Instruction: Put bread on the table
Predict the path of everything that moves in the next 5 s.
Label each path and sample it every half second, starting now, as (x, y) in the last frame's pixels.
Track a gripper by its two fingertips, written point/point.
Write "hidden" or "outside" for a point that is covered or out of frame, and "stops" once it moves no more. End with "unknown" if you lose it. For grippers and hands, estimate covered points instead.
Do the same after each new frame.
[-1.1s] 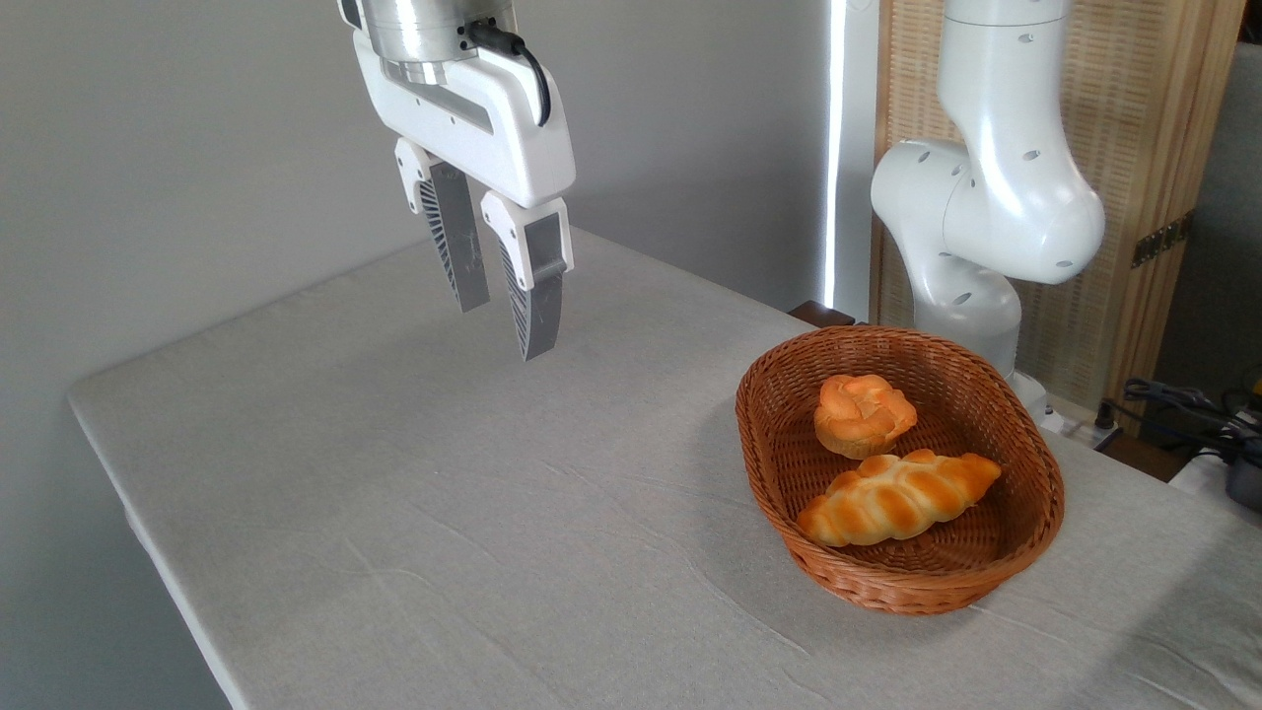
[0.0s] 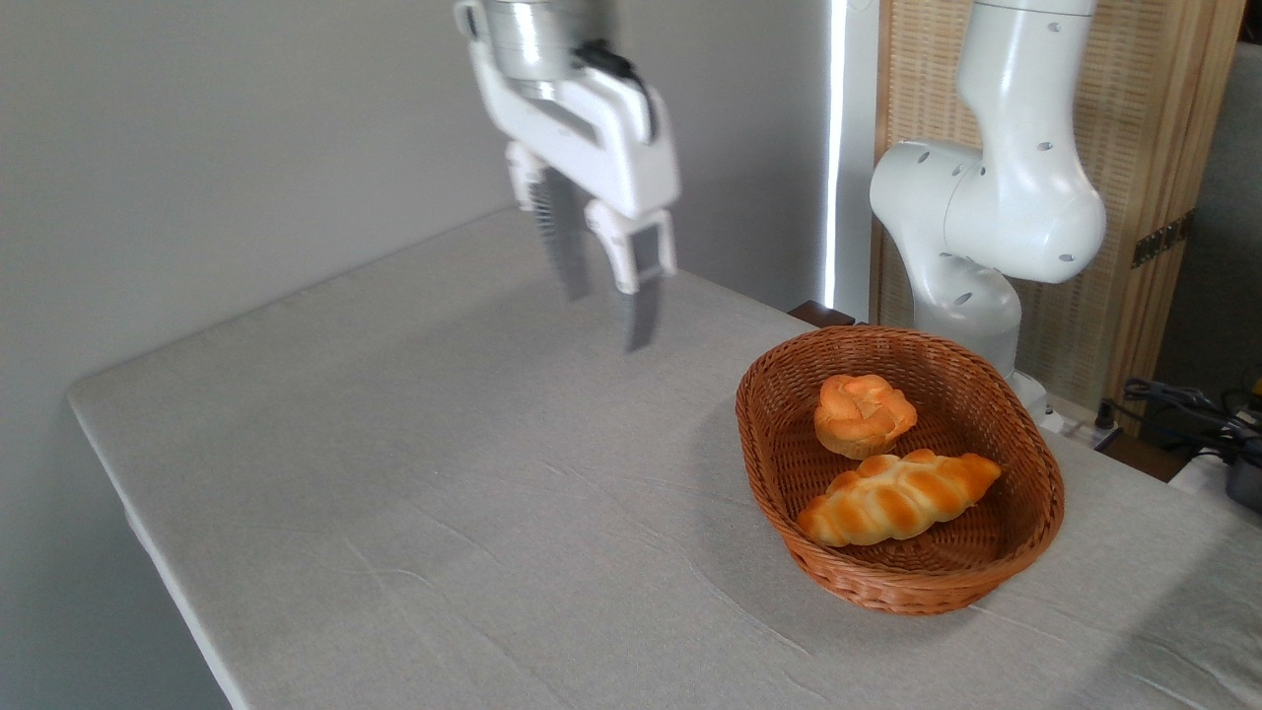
round orange bread bun: (864, 416) (864, 416) (864, 416) (864, 416) (865, 417) (865, 416) (863, 414) (798, 404) (671, 383) (545, 362) (461, 370)
robot gripper: (578, 296)/(639, 347) (721, 321)/(770, 379) (802, 350)/(848, 411) (821, 359)/(865, 419) (837, 373)/(878, 426) (847, 385)/(884, 433) (848, 389)/(882, 436) (787, 380)/(816, 422) (663, 360)/(685, 394) (538, 340)/(554, 367) (454, 348)/(470, 373)

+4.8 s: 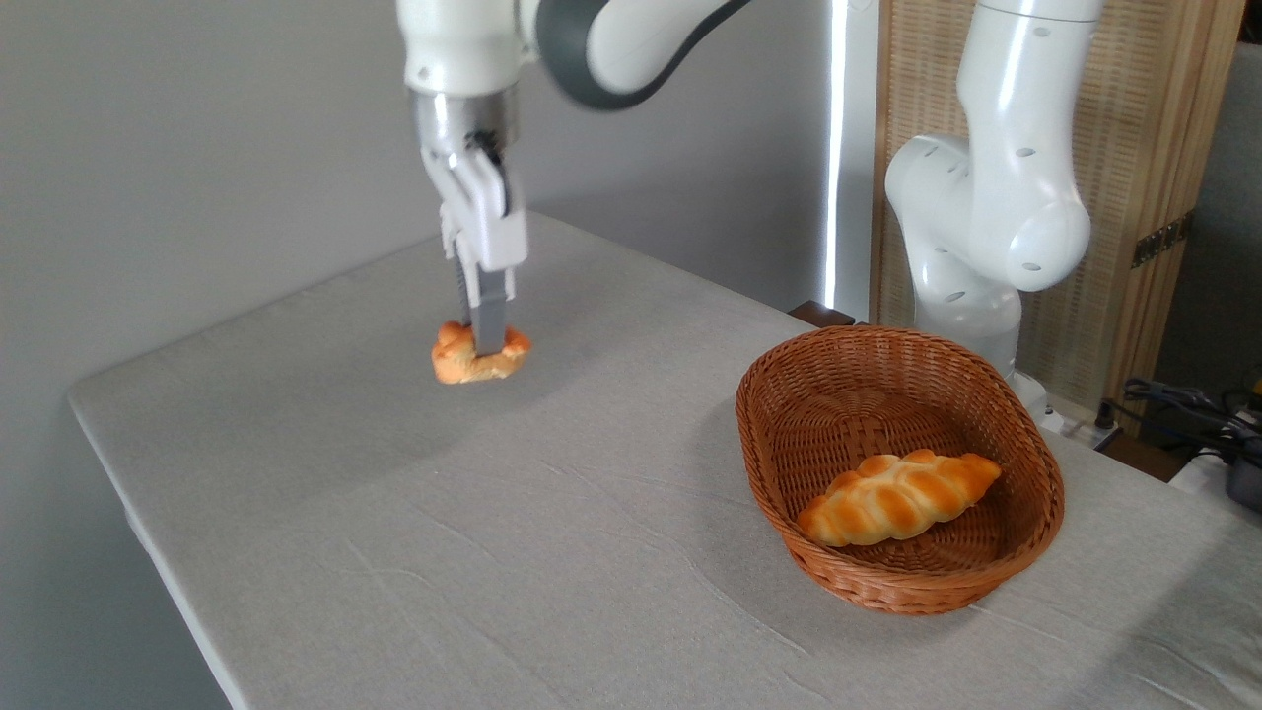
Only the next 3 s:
round orange bread bun: (481, 351) (442, 389) (450, 428) stops
robot gripper: (475, 329)/(489, 353) (432, 367)/(452, 392) (444, 398)/(465, 424) (434, 373)/(467, 420) (463, 310)/(517, 351) (465, 306)/(527, 347) (467, 310)/(532, 351)

